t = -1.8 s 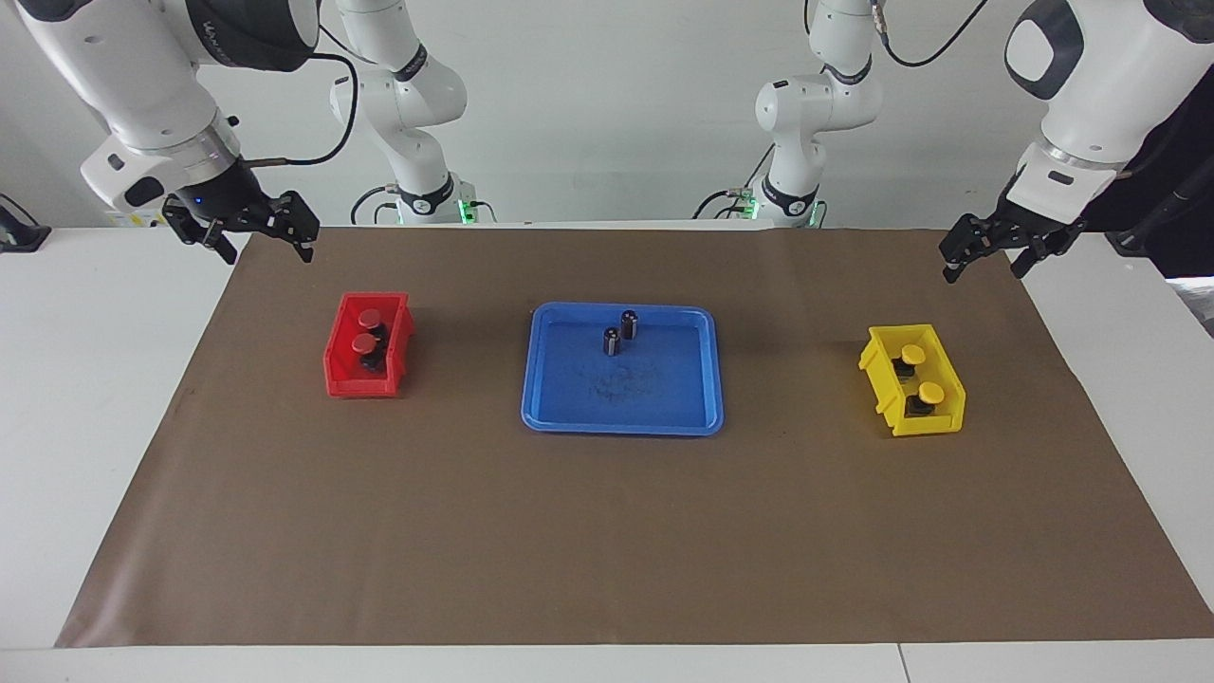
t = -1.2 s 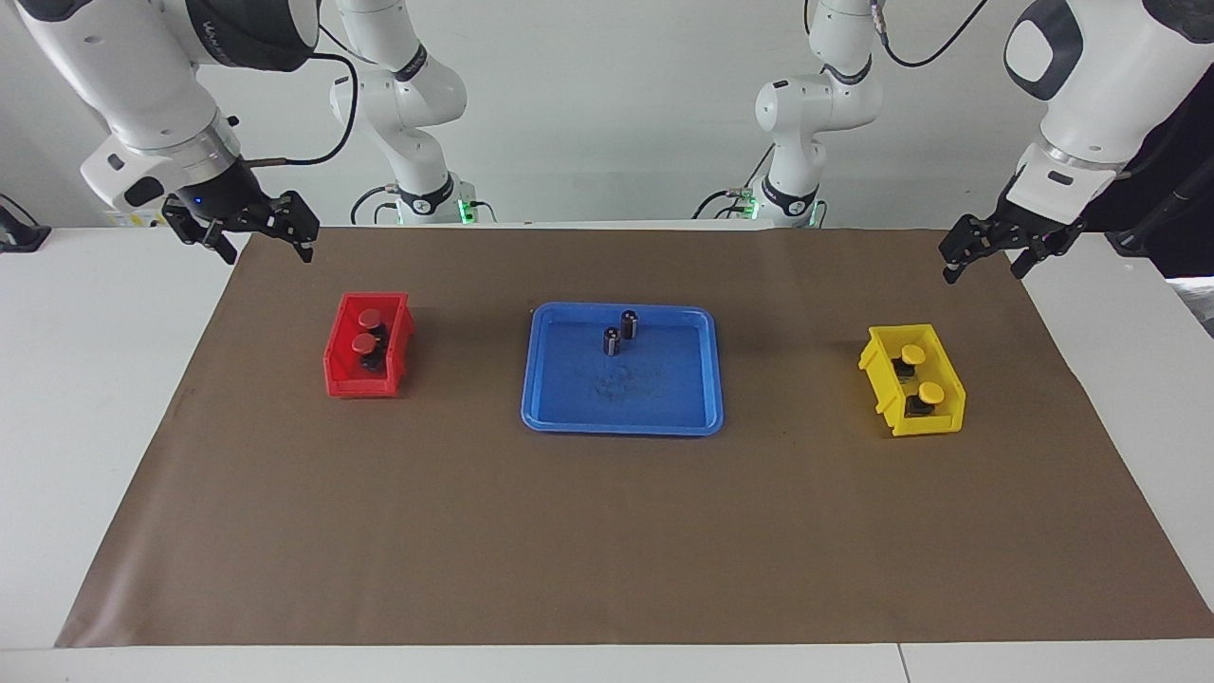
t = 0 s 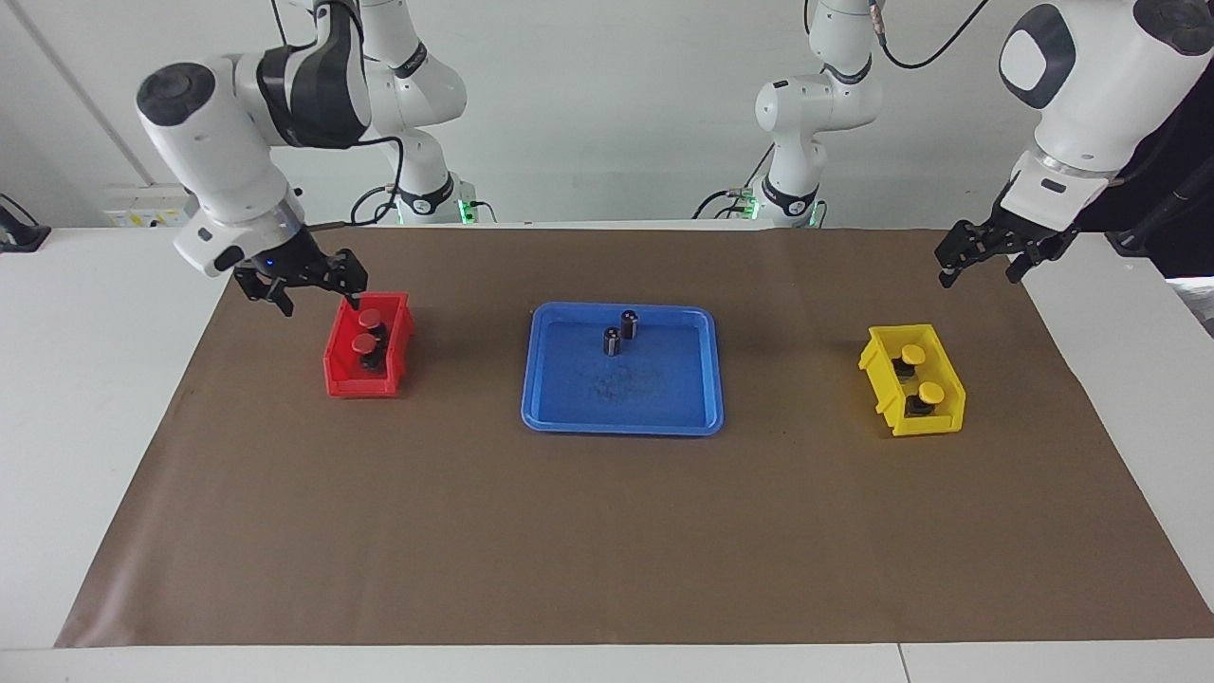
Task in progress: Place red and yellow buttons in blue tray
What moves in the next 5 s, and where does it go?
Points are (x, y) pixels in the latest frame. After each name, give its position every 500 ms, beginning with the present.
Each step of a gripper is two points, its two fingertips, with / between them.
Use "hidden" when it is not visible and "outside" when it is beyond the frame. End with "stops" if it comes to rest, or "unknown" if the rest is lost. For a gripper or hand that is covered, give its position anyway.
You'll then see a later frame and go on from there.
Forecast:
red push button: (368, 351) (368, 351) (368, 351) (368, 351) (368, 351) (368, 351) (368, 351) (368, 351) (352, 339) (409, 335) (561, 356)
yellow push button: (926, 398) (926, 398) (926, 398) (926, 398) (926, 398) (926, 398) (926, 398) (926, 398) (926, 398) (928, 400) (950, 394)
robot's left gripper: (949, 283)/(1012, 278) (944, 289)/(1005, 283) (934, 306)/(988, 300) (921, 358)/(963, 354) (922, 381)/(961, 376) (925, 383)/(960, 378) (918, 397)/(953, 393) (917, 397)/(951, 393) (921, 397)/(943, 394) (924, 398)/(946, 395) (950, 392)/(973, 389)
robot's right gripper: (289, 310)/(351, 305) (334, 355)/(384, 351) (339, 357)/(381, 355) (344, 354)/(382, 351) (345, 351)/(382, 349) (342, 351)/(379, 348) (346, 348)/(381, 345) (354, 348)/(377, 346) (326, 333)/(351, 330) (381, 329)/(409, 326) (567, 350)/(593, 349)

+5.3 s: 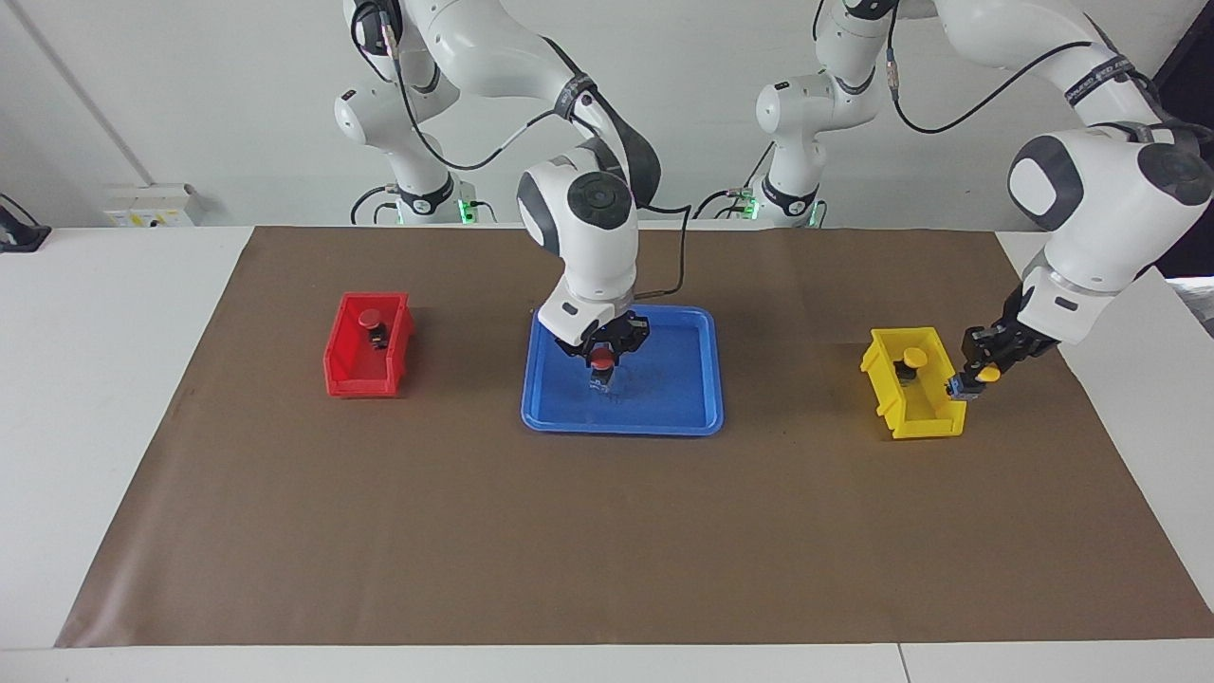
yellow push button: (973, 381) (911, 381) (828, 396) (747, 397) (684, 388) (664, 380) stops
robot's left gripper: (973, 374)/(998, 370) (913, 372)/(936, 368) (829, 388)/(853, 384) (744, 394)/(768, 390) (670, 382)/(693, 378) (654, 374)/(676, 370) (647, 377)/(680, 372) (685, 361)/(738, 352) (846, 339)/(905, 335) (912, 279)/(973, 277) (921, 283)/(982, 280)
robot's right gripper: (589, 364)/(613, 362) (599, 370)/(622, 368) (602, 367)/(626, 364) (536, 368)/(585, 364) (381, 325)/(429, 323) (345, 322)/(385, 322) (350, 326)/(385, 324) (347, 329)/(382, 326) (350, 328)/(385, 324) stops

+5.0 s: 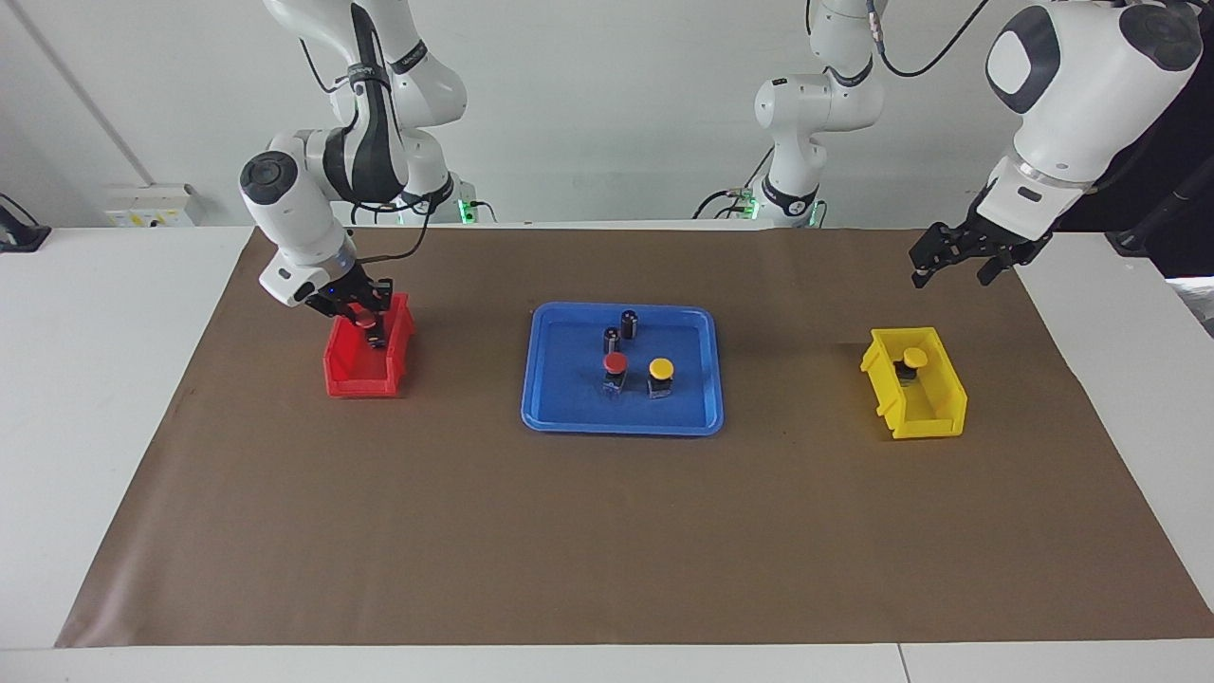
red push button: (374, 328) (371, 316) (521, 345) (557, 368) stops
robot's left gripper: (921, 283)/(982, 280) (925, 282)/(986, 279) (930, 285)/(991, 281) (930, 285)/(990, 281) (925, 285)/(985, 282) (925, 284)/(986, 283) (930, 323)/(981, 320) (914, 362)/(952, 359) (912, 361)/(944, 358) (906, 363)/(938, 360) (910, 364)/(931, 362)
robot's right gripper: (358, 323)/(380, 321) (342, 305)/(369, 302) (529, 335)/(554, 333) (544, 362)/(568, 361) (542, 369)/(567, 368) (498, 354)/(556, 355) (347, 275)/(414, 280) (242, 246)/(317, 247) (241, 228)/(314, 227) stops

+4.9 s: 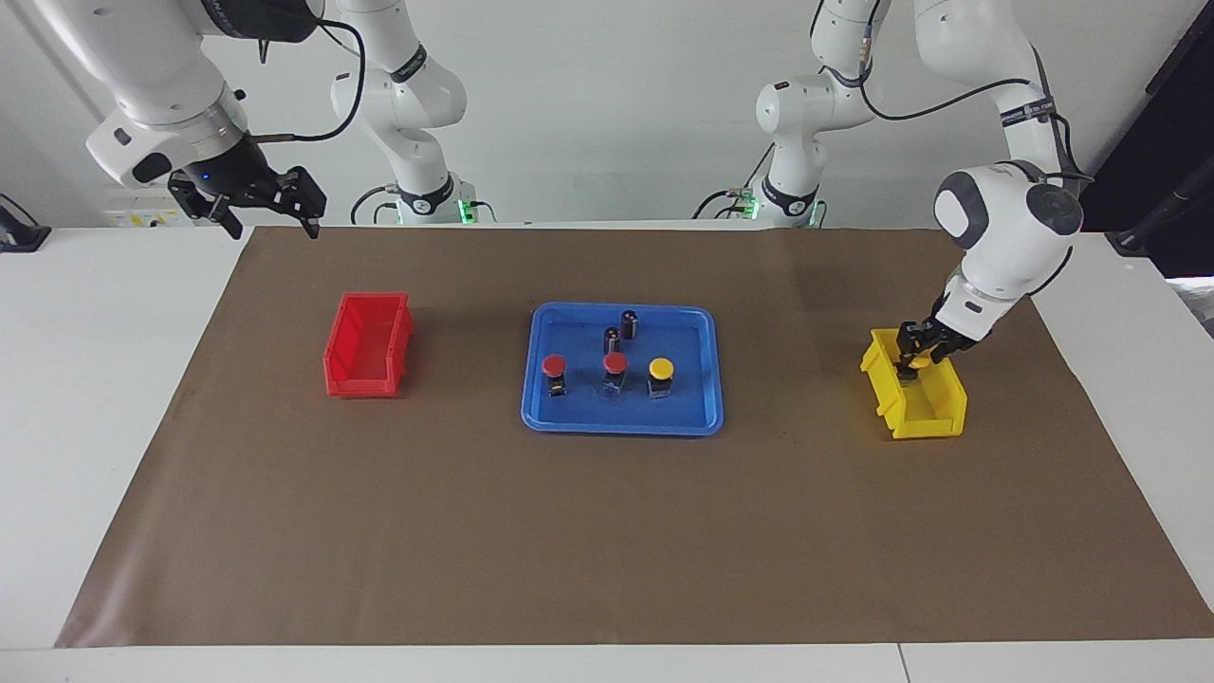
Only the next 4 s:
yellow push button: (912, 366) (921, 358) (908, 333) (783, 340) (709, 356) (695, 366) (691, 375) stops
robot's left gripper: (906, 363)/(936, 361) (912, 364)/(934, 362) (918, 318)/(946, 318) (764, 335)/(788, 333) (697, 351)/(720, 347) (689, 361)/(711, 358) (679, 373)/(713, 367) (694, 361)/(746, 354) (805, 332)/(863, 328)

